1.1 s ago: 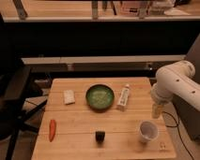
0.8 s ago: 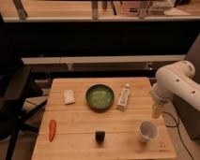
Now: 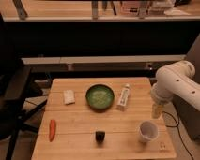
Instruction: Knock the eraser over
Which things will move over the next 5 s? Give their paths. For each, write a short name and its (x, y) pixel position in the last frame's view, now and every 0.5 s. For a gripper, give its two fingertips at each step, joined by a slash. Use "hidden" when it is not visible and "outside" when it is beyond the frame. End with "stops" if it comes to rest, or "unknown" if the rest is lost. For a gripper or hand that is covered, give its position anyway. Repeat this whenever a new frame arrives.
robot's right gripper: (154, 115)/(148, 93) (154, 115)/(148, 93) (151, 118)/(145, 96) (146, 123)/(139, 100) (139, 128)/(131, 104) (136, 132)/(126, 108) (134, 134)/(124, 110) (133, 135)/(121, 111) (130, 135)/(118, 113) (128, 137)/(115, 114) (126, 138)/(112, 116)

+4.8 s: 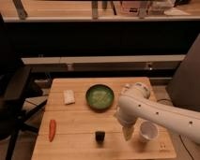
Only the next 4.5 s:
black eraser: (100, 137) (100, 137) (100, 137) (100, 137) (100, 137) (100, 137) (100, 137) (100, 137) (99, 137) (89, 137)
robot's right gripper: (127, 137)/(113, 115) (125, 138)/(111, 116) (123, 139)/(109, 118) (121, 139)/(106, 118) (118, 140)/(104, 118) (116, 139)/(103, 119) (113, 138)/(102, 121) (110, 135)/(102, 124) (105, 130)/(104, 128) (99, 131)/(98, 129)

